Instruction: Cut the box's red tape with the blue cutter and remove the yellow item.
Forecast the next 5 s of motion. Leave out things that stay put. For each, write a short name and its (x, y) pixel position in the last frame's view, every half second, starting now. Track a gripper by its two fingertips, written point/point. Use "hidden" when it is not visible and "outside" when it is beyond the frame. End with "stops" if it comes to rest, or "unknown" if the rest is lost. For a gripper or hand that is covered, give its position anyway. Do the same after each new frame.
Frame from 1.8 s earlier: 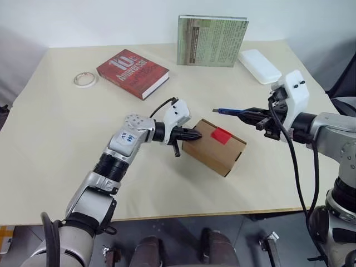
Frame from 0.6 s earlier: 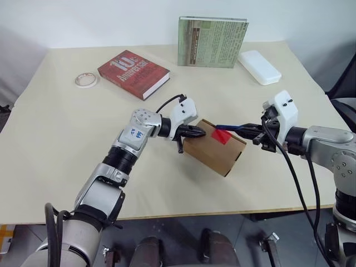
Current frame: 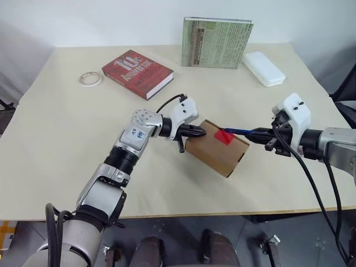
blue cutter: (244, 132) (251, 135) (248, 137) (245, 133) (241, 129) (242, 128) (241, 126) (239, 125) (239, 126) (240, 127) (243, 129)
right gripper: (246, 132)/(245, 136) (256, 136)/(255, 139) (251, 137)/(249, 141) (246, 133)/(244, 136) (242, 129)/(240, 132) (243, 127)/(242, 130) (243, 125)/(241, 129) (240, 124)/(238, 127) (241, 125)/(239, 129) (241, 126)/(240, 130) (246, 128)/(244, 132)

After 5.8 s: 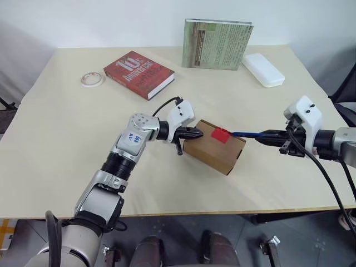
cardboard box with red tape: (214, 147) (214, 146) (214, 146) (214, 146) (214, 146) (215, 147) (213, 146) (211, 146) (209, 145) (203, 146) (195, 147)
blue cutter: (252, 135) (246, 129) (240, 125) (238, 126) (239, 129) (245, 133) (257, 138) (271, 144) (285, 149) hidden hidden
left gripper: (203, 133)/(204, 135) (202, 132)/(203, 135) (202, 132)/(203, 135) (202, 132)/(202, 135) (202, 133)/(203, 135) (202, 133)/(203, 135) (199, 131)/(199, 133) (193, 128)/(194, 130) (187, 124)/(188, 126) (180, 127)/(180, 129) (173, 138)/(173, 140)
right gripper: (256, 135)/(254, 139) (249, 129)/(247, 132) (242, 125)/(241, 128) (239, 126)/(238, 129) (241, 128)/(240, 132) (248, 134)/(246, 138) (263, 135)/(257, 140) (282, 134)/(268, 141) (300, 132)/(279, 141) (274, 129)/(257, 139) (236, 141)/(228, 147)

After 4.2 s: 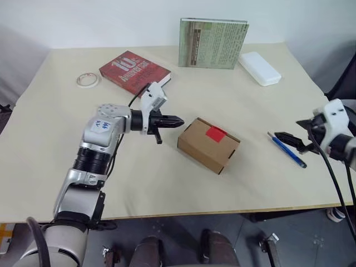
cardboard box with red tape: (209, 145) (200, 146) (191, 147) (186, 146) (185, 149) (184, 150) (185, 150) (187, 150) (189, 151) (180, 152) (181, 152)
blue cutter: (288, 150) hidden hidden hidden hidden hidden hidden hidden (286, 150) (278, 147) (281, 149)
left gripper: (184, 121)/(184, 123) (177, 131)/(177, 134) (171, 142)/(170, 144) (165, 152)/(165, 155) (160, 149)/(160, 151) (180, 122)/(181, 124) (182, 134)/(182, 136) (182, 136)/(182, 138) (182, 137)/(182, 140) (185, 138)/(185, 140) (185, 137)/(185, 139)
right gripper: (296, 122)/(275, 133) (259, 134)/(246, 142) (221, 146)/(217, 150) (205, 150)/(204, 154) (210, 147)/(208, 152) (218, 119)/(205, 138) (217, 131)/(203, 146) (217, 145)/(203, 155) (216, 154)/(200, 160) (197, 150)/(193, 152) (202, 151)/(200, 153)

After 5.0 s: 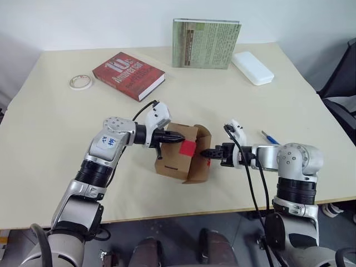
cardboard box with red tape: (181, 152) (180, 155) (180, 154) (190, 148) (208, 144) (219, 149) (208, 144) (212, 142) (211, 146) (211, 151) (210, 155)
blue cutter: (281, 149) (281, 148) (282, 148) (283, 148) (286, 149) (290, 151) (293, 152) stops
left gripper: (185, 137)/(185, 139) (184, 135)/(184, 137) (183, 132)/(183, 134) (183, 129)/(184, 131) (185, 130)/(185, 132) (183, 131)/(183, 133) (212, 103)/(212, 106) (187, 133)/(187, 136) (186, 137)/(185, 139) (182, 140)/(182, 142) (179, 160)/(177, 163)
right gripper: (202, 151)/(200, 153) (194, 159)/(191, 160) (194, 157)/(191, 158) (207, 147)/(204, 149) (225, 134)/(222, 137) (235, 133)/(233, 136) (221, 128)/(219, 130) (229, 124)/(226, 126) (230, 130)/(228, 131) (234, 140)/(233, 141) (229, 145)/(228, 146)

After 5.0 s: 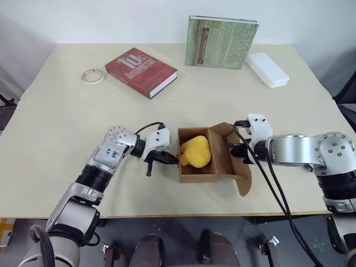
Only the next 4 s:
cardboard box with red tape: (210, 155) (211, 149) (215, 147) (216, 146) (218, 146) (215, 147) (206, 148) (208, 148) (209, 148)
blue cutter: (294, 154) (291, 152) (292, 152) (293, 153) (293, 153) (290, 152) (285, 150) (288, 151) (290, 151)
yellow plush toy: (196, 152) (194, 146) (193, 145) (194, 145) (196, 145) (173, 129) (127, 110) (128, 125) (130, 121)
left gripper: (179, 160)/(177, 163) (176, 150)/(176, 162) (183, 135)/(183, 155) (199, 125)/(197, 151) (202, 136)/(203, 150) (177, 121)/(180, 128) (132, 102)/(133, 105) (120, 108)/(132, 120) (121, 159)/(131, 181)
right gripper: (229, 145)/(228, 146) (230, 140)/(220, 144) (256, 129)/(236, 147) (269, 133)/(254, 158) (278, 132)/(260, 160) (276, 128)/(260, 157) (270, 122)/(257, 152) (259, 118)/(250, 146) (279, 141)/(271, 167)

